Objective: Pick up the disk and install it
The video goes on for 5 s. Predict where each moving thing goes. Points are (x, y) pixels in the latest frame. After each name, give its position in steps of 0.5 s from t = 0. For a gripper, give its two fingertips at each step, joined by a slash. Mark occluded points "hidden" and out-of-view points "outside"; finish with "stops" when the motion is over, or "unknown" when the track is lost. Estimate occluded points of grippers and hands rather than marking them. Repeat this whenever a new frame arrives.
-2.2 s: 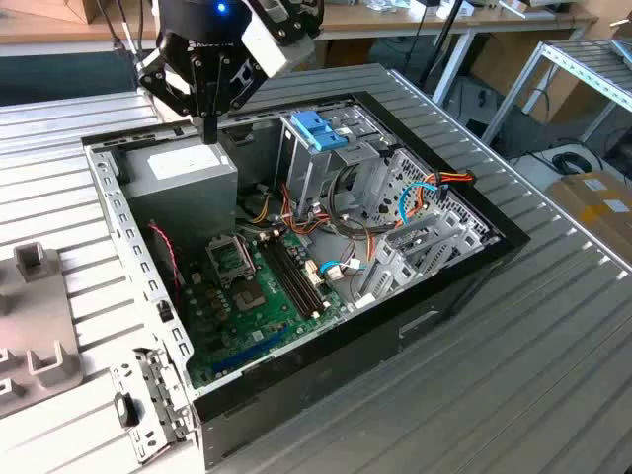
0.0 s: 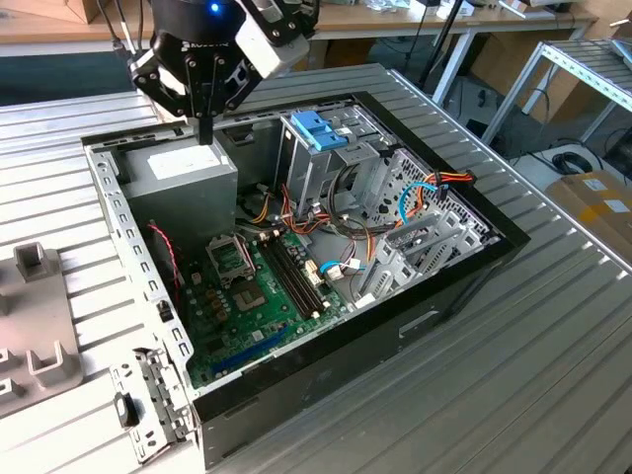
gripper: (212, 144)/(212, 144) (211, 144)/(211, 144) (209, 144)/(209, 144) (208, 145)/(207, 145) (205, 145)/(205, 145) (204, 146)/(204, 146) (202, 146)/(202, 146) (201, 146)/(200, 146) (199, 147)/(199, 147) stops

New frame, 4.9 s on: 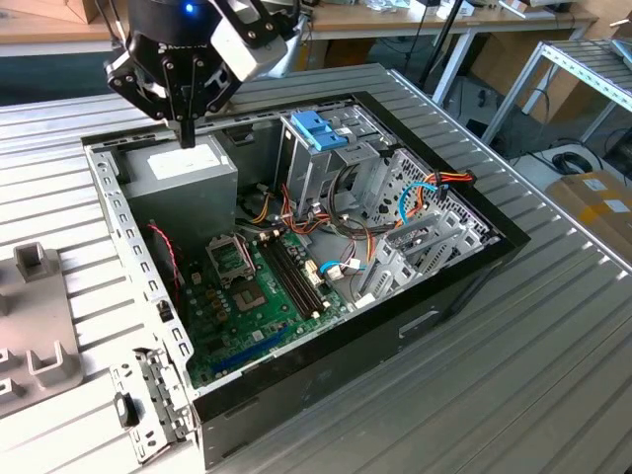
gripper: (195, 148)/(195, 148) (193, 148)/(193, 148) (189, 149)/(189, 149) (187, 149)/(187, 149) (184, 150)/(184, 150) (182, 150)/(182, 151) (179, 151)/(179, 151) (175, 152)/(175, 152) (173, 152)/(173, 153) (170, 153)/(170, 153) (167, 154)/(167, 154)

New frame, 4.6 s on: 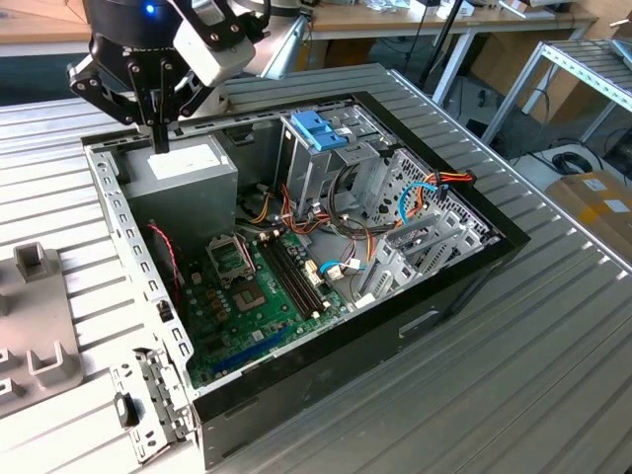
gripper: (170, 153)/(169, 153) (167, 154)/(167, 154) (164, 154)/(164, 154) (160, 155)/(159, 155) (156, 156)/(155, 156) (151, 157)/(151, 157) (145, 158)/(145, 158) (140, 159)/(140, 160) (136, 160)/(136, 160) (131, 162)/(131, 162) (126, 162)/(126, 162)

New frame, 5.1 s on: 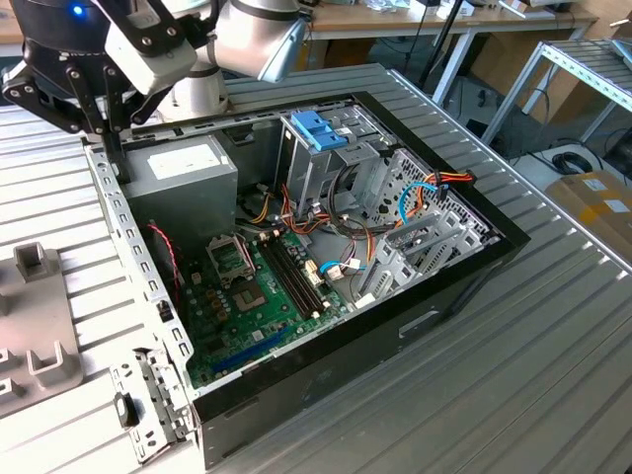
gripper: (125, 163)/(125, 163) (120, 164)/(120, 164) (114, 165)/(114, 165) (109, 166)/(109, 166) (104, 167)/(104, 167) (99, 169)/(98, 169) (93, 170)/(93, 170) (89, 171)/(88, 171) (83, 172)/(83, 172) (78, 173)/(78, 173) (73, 174)/(72, 174)

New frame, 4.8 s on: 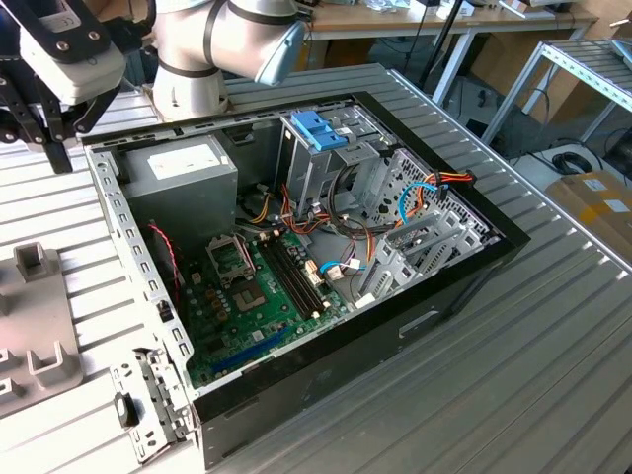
gripper: (75, 174)/(75, 174) (70, 175)/(69, 175) (61, 177)/(61, 177) (56, 178)/(56, 178) (49, 179)/(48, 179) (42, 181)/(42, 181) (37, 182)/(37, 182) (30, 183)/(30, 184) (23, 185)/(22, 185) (15, 187)/(15, 187) (9, 188)/(9, 188)

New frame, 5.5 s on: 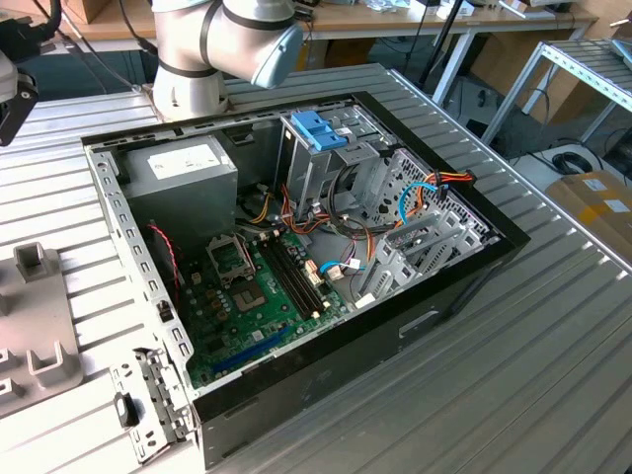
gripper: (1, 190)/(0, 190) outside outside outside outside outside outside outside outside outside outside

